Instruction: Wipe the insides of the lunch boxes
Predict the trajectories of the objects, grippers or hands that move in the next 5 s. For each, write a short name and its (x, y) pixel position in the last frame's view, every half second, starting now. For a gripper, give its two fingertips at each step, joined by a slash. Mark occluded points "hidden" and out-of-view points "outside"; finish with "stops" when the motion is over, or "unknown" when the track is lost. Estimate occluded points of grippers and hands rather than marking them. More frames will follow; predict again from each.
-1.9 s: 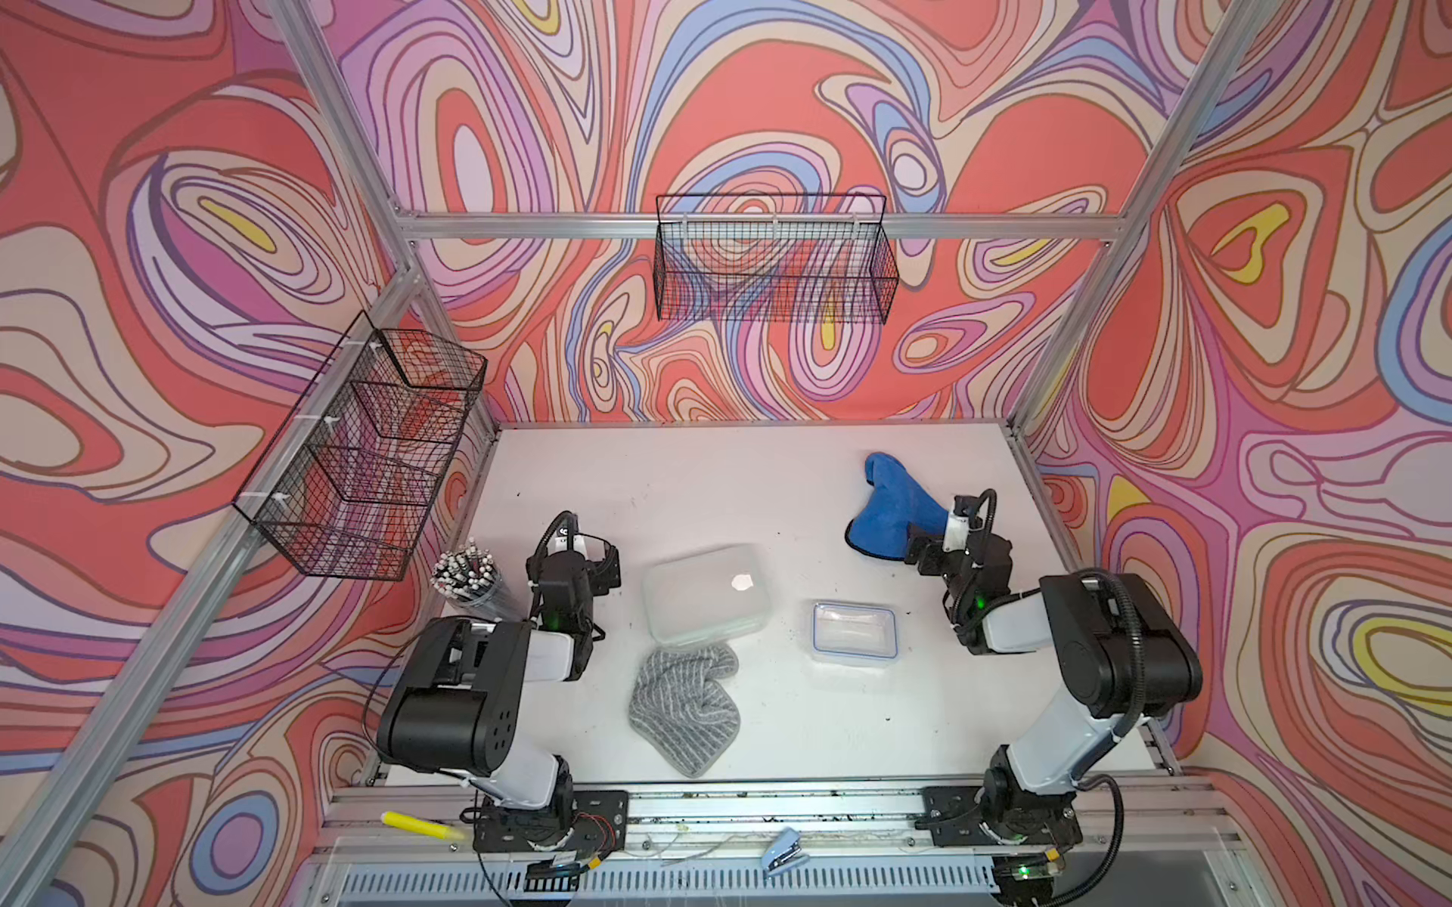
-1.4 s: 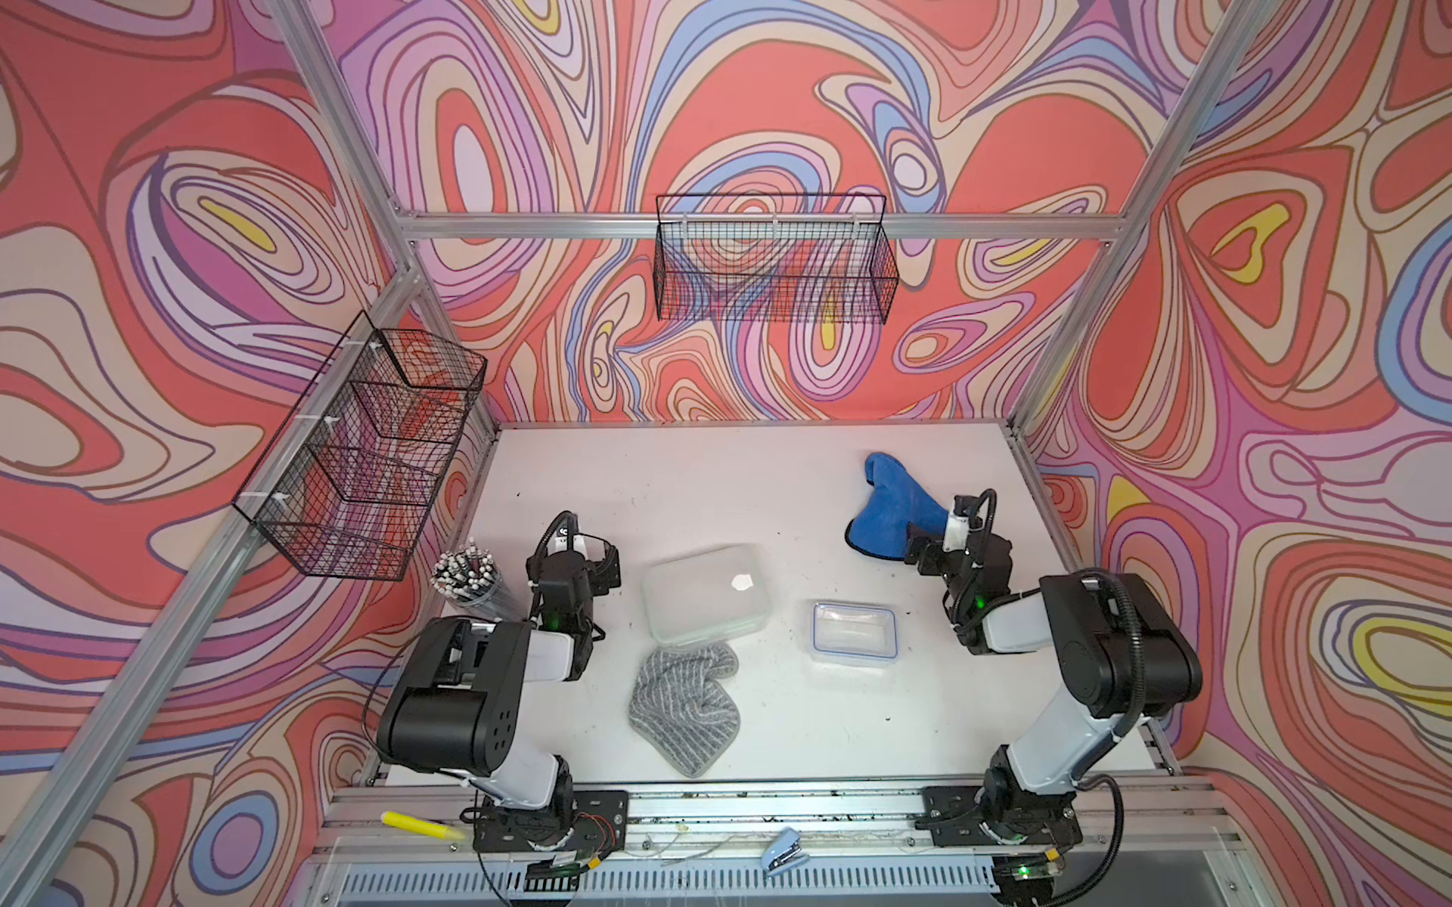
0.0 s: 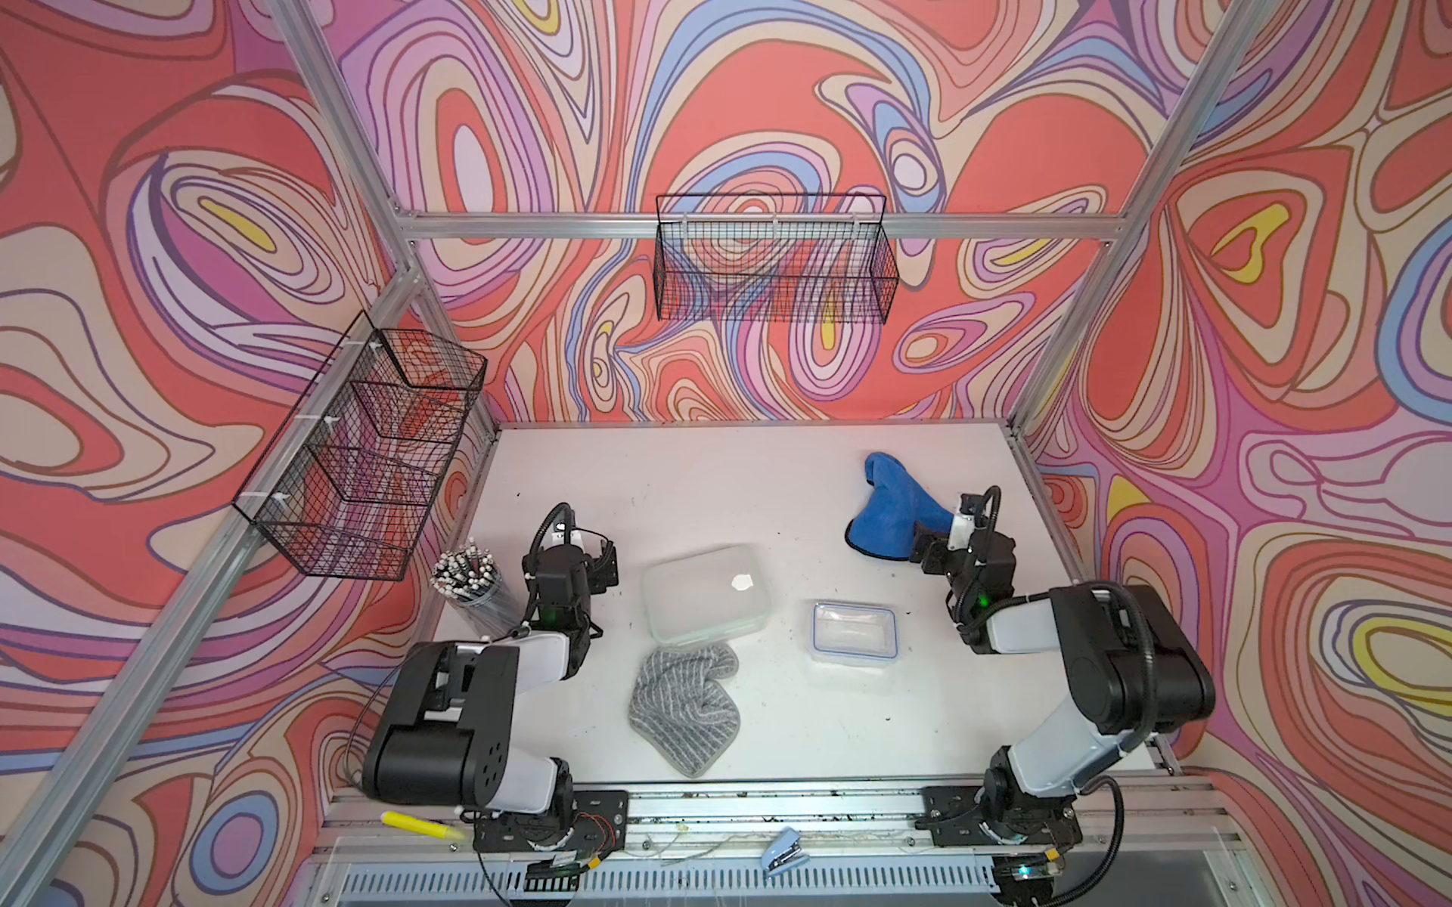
small clear lunch box with blue-rimmed lid: (853, 630) (853, 630) (853, 630) (853, 630) (855, 629) (850, 621) (839, 610) stops
robot's left gripper: (545, 549)/(601, 543) (617, 463)/(681, 468) (756, 538)/(816, 560) (768, 603)/(826, 627) (778, 633)/(832, 660) (779, 628)/(832, 645) (770, 612)/(823, 624) (776, 608)/(824, 613) stops
robot's right gripper: (916, 524)/(964, 528) (924, 502)/(957, 518) (914, 583)/(936, 607) (884, 627)/(906, 651) (873, 627)/(891, 646) (866, 617)/(878, 631) (855, 603)/(867, 617) (854, 595)/(867, 610) (856, 593)/(872, 611) (871, 579)/(885, 602) (867, 586)/(874, 604)

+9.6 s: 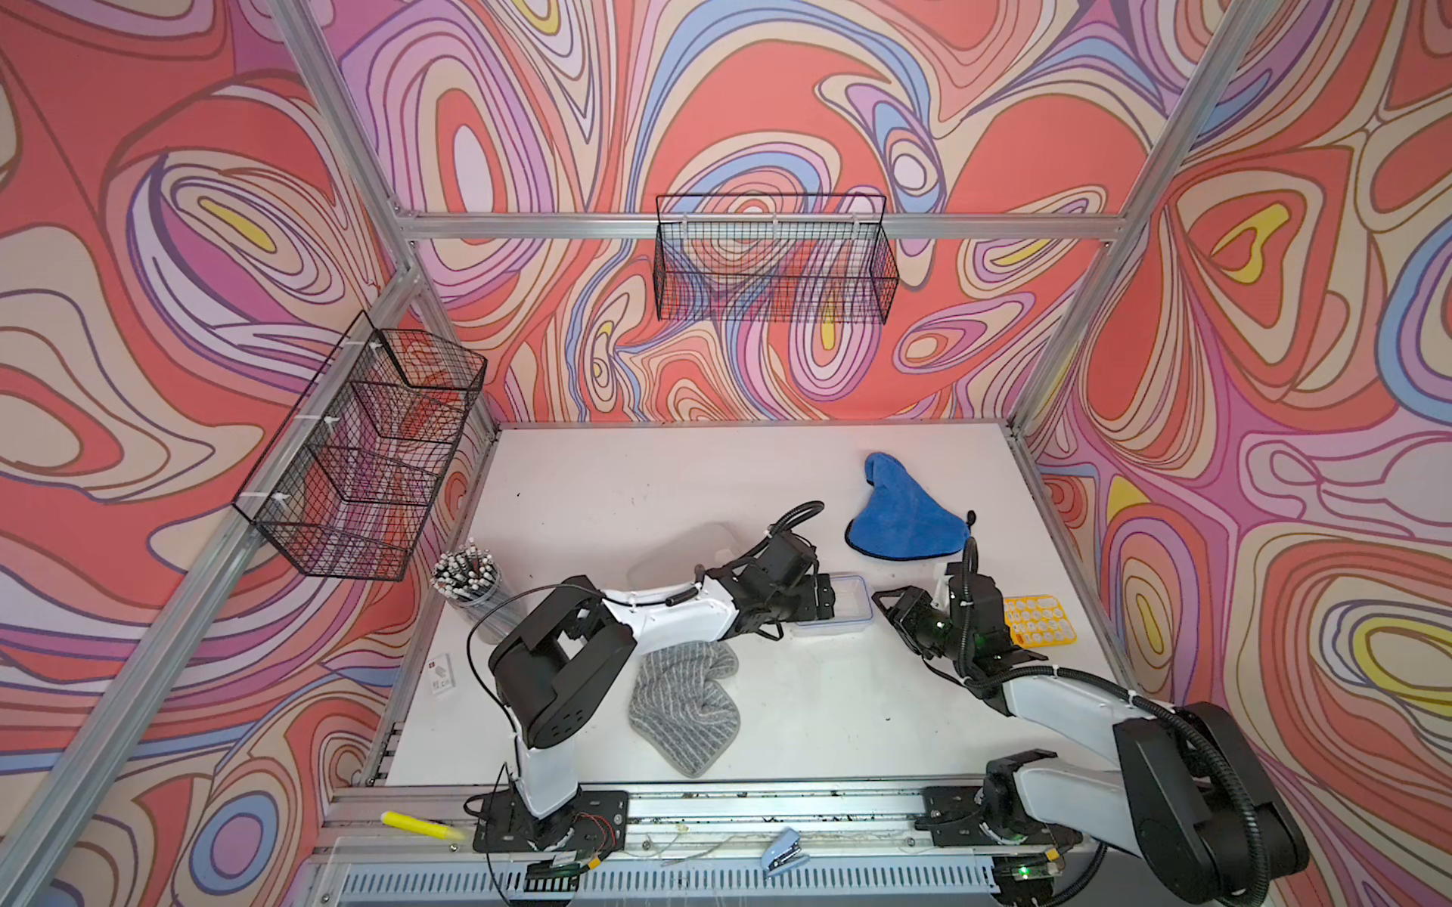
robot's right gripper: (874, 596)/(887, 612) (872, 601)/(883, 615) (883, 624)/(895, 639) (897, 621)/(912, 636) (883, 588)/(883, 588) (865, 609)/(865, 609) stops

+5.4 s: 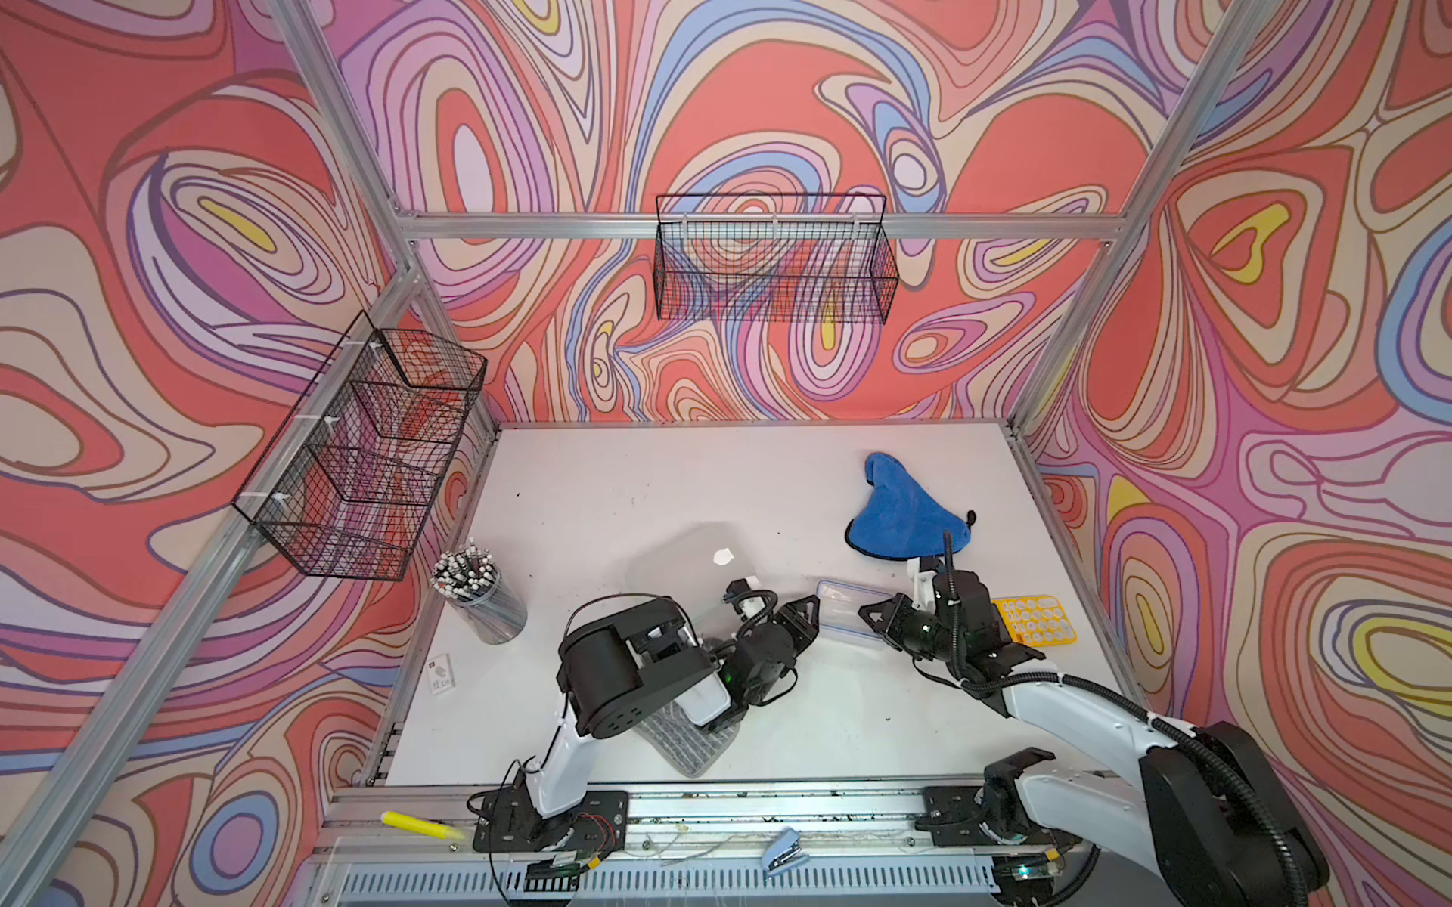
robot's left gripper: (810, 607)/(818, 599) (807, 606)/(814, 600) (803, 607)/(811, 601) (801, 606)/(808, 600) (796, 604)/(806, 599) (795, 607)/(813, 595) (795, 605)/(819, 587) (788, 623)/(819, 596) (803, 642)/(836, 608) (813, 642)/(844, 607) (815, 614)/(843, 581)
robot's right gripper: (862, 614)/(862, 614) (861, 614)/(861, 614) (862, 614)/(862, 614) (861, 613)/(861, 613) (860, 612)/(860, 612) (859, 611)/(859, 611) (860, 610)/(860, 610) (850, 571)/(873, 580) (853, 575)/(880, 582) (849, 587)/(869, 594) (855, 601)/(872, 612)

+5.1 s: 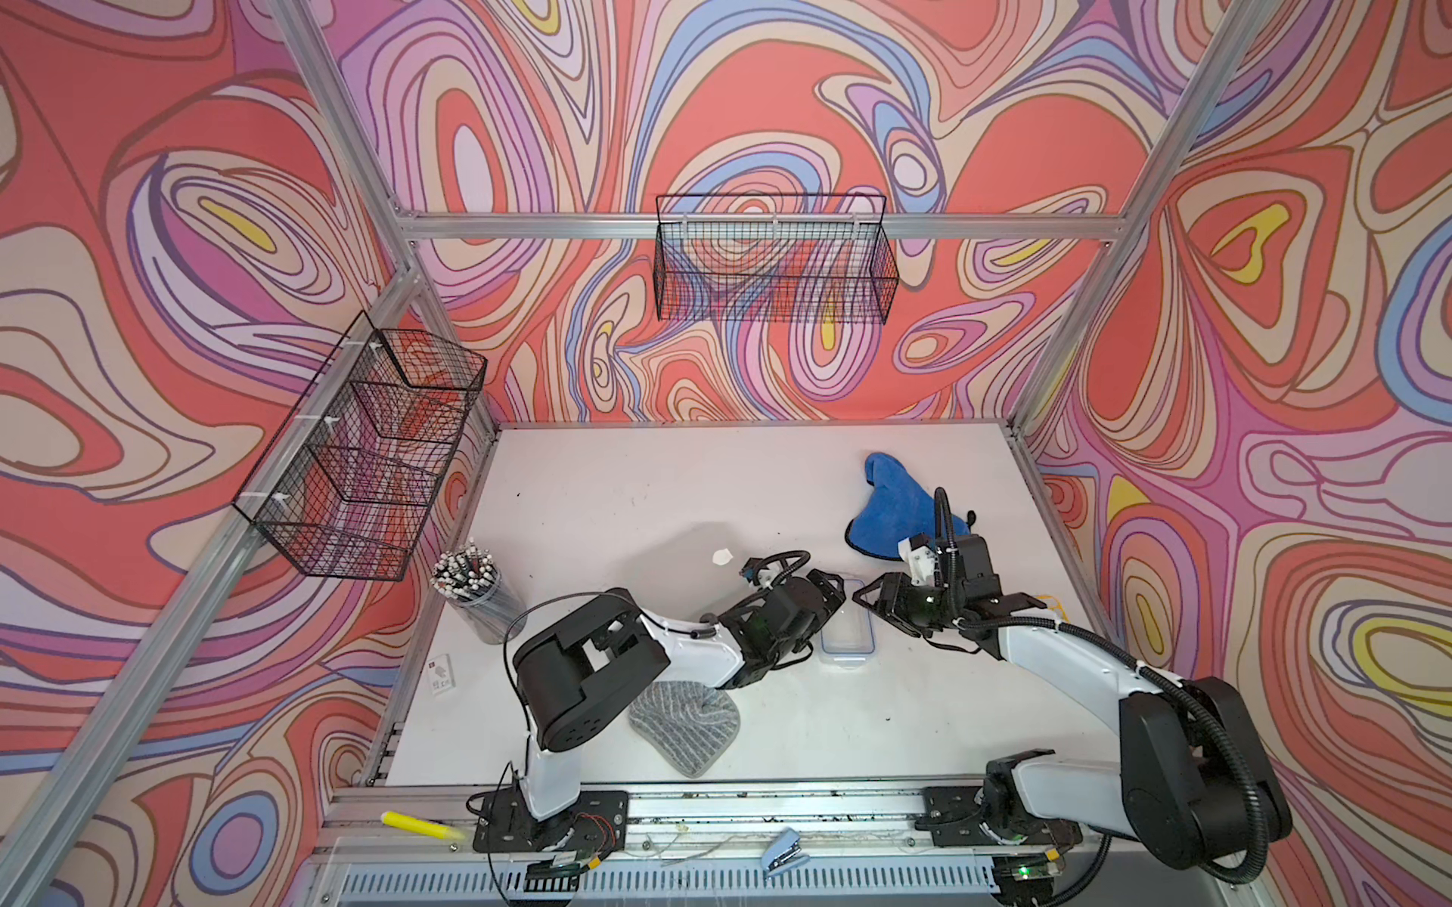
small clear lunch box with blue-rimmed lid: (846, 621) (846, 619) (842, 617) (842, 608) (833, 592) stops

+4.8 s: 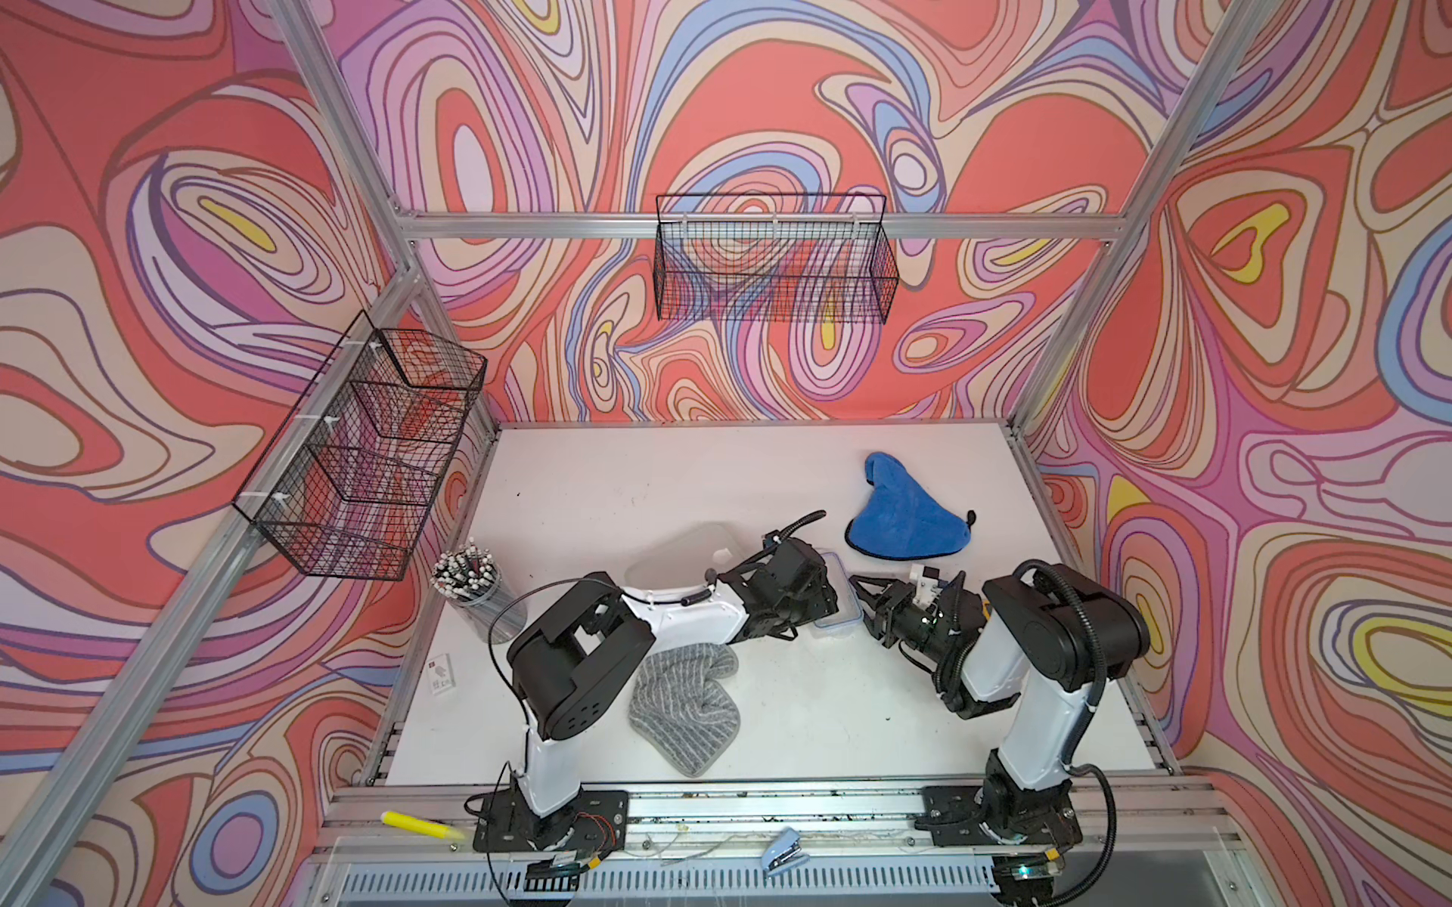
robot's left gripper: (800, 609)/(835, 596) (802, 605)/(836, 592) (800, 604)/(834, 591) (788, 604)/(830, 589) (788, 595)/(832, 579) (796, 584)/(838, 567) (804, 576)/(840, 556) (792, 570)/(829, 551) (770, 594)/(810, 573) (771, 608)/(807, 588) (780, 601)/(812, 580)
robot's right gripper: (851, 579)/(850, 594) (854, 579)/(854, 586) (854, 580)/(853, 587) (854, 581)/(853, 593) (857, 575)/(857, 586) (853, 565)/(855, 574) (838, 577)/(842, 584) (836, 571)/(850, 585) (827, 573)/(847, 588) stops

